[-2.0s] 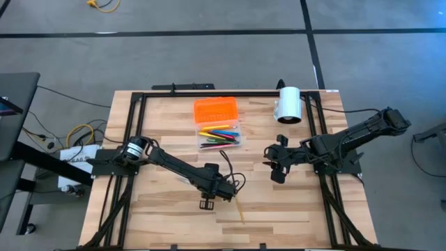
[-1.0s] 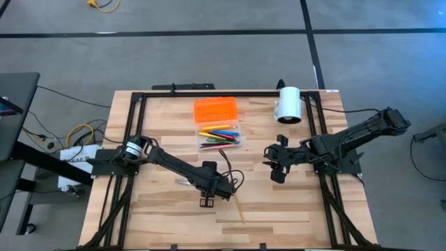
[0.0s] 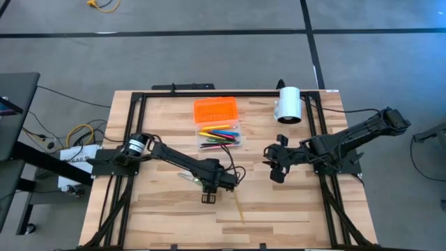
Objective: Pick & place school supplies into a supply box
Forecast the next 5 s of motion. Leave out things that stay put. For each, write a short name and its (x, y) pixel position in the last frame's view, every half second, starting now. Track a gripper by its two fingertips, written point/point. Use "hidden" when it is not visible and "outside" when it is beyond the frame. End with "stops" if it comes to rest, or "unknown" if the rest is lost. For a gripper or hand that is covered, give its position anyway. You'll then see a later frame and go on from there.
green-handled scissors: (194, 181) (194, 181) (194, 181) (192, 181) (193, 182) (206, 167) (213, 146) (217, 133) (219, 131) (222, 132) (223, 132)
robot's left gripper: (211, 183)/(210, 188) (210, 184)/(210, 187) (210, 183)/(209, 187) (209, 182)/(209, 185) (207, 182)/(207, 186) (220, 167)/(220, 171) (228, 141)/(229, 144) (233, 123)/(235, 126) (232, 123)/(233, 126) (228, 122)/(231, 127) (220, 142)/(220, 148)

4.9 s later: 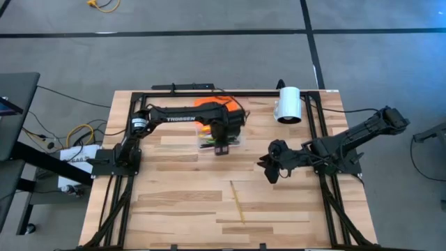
robot's left gripper: (222, 139)/(223, 145) (220, 146)/(218, 152) (208, 132)/(206, 139) (186, 135)/(187, 142) (172, 137)/(174, 144) (170, 142)/(171, 150) stops
robot's right gripper: (257, 163)/(260, 159) (246, 179)/(248, 175) (240, 180)/(242, 177) (234, 189)/(236, 185) (232, 190)/(235, 186) (230, 192)/(235, 188) (232, 190)/(237, 188) (234, 198)/(239, 196) (235, 202)/(240, 200) (240, 201)/(245, 199) (246, 199)/(247, 198)

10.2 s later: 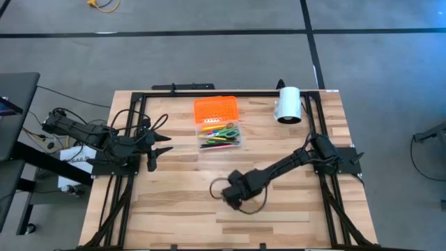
yellow pencil: (245, 191) hidden (234, 180) (228, 170) (224, 156) (221, 139) (220, 139) (220, 139) (220, 139) hidden hidden
clear supply box with orange lid: (218, 123) (218, 123) (218, 123) (218, 123) (218, 123) (218, 123) (218, 123) (218, 123) (218, 125) (219, 134) (220, 142)
robot's right gripper: (243, 191)/(243, 191) (237, 186)/(237, 186) (232, 182)/(232, 182) (226, 169)/(226, 169) (224, 155)/(224, 155) (216, 129)/(216, 129) (214, 129)/(214, 129) (219, 135)/(219, 135) (219, 139)/(219, 139) (223, 147)/(223, 147) (224, 164)/(224, 164)

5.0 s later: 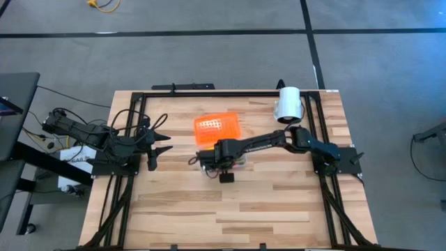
clear supply box with orange lid: (220, 142) (221, 165) (224, 168) (224, 169) stops
robot's left gripper: (171, 139)/(173, 146) (171, 138)/(173, 146) (171, 138)/(173, 145) (171, 138)/(173, 146) (171, 138)/(173, 146) (171, 136)/(173, 144) (183, 143)/(183, 151) (205, 151)/(203, 158) (205, 134)/(205, 141) stops
robot's right gripper: (224, 164)/(224, 164) (228, 187)/(228, 187) (230, 191)/(230, 190) (230, 192)/(230, 186) (225, 189)/(226, 183) (228, 188)/(232, 183) (237, 191)/(243, 189) (242, 204)/(248, 202) (238, 217)/(243, 215) (238, 218)/(244, 216) (240, 211)/(245, 209)

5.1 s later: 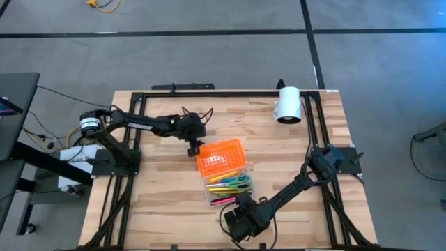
green-handled scissors: (232, 183) (232, 183) (233, 182) (233, 179) (231, 177) (231, 175) (230, 173) (230, 172) (229, 169) stops
yellow pencil: (232, 192) (232, 192) (234, 191) (234, 187) (234, 185) (233, 184) (233, 182) (232, 181) (231, 179) (232, 178) (234, 176)
clear supply box with orange lid: (225, 172) (225, 172) (226, 173) (224, 172) (221, 170) (221, 169) (220, 167) (220, 166) (217, 166) stops
robot's left gripper: (204, 137)/(205, 143) (199, 142)/(199, 148) (196, 149)/(196, 155) (191, 154)/(190, 159) (187, 154)/(186, 159) (186, 156)/(186, 162) (185, 158)/(185, 164) (186, 152)/(186, 158) (185, 156)/(185, 161) (184, 161)/(185, 167) (186, 168)/(187, 174)
robot's right gripper: (240, 210)/(245, 207) (242, 202)/(247, 199) (248, 198)/(252, 195) (246, 193)/(251, 190) (245, 188)/(248, 185) (247, 184)/(250, 181) (257, 178)/(260, 174) (254, 176)/(256, 172) (252, 168)/(253, 165) (251, 163)/(252, 159) (250, 159)/(250, 155)

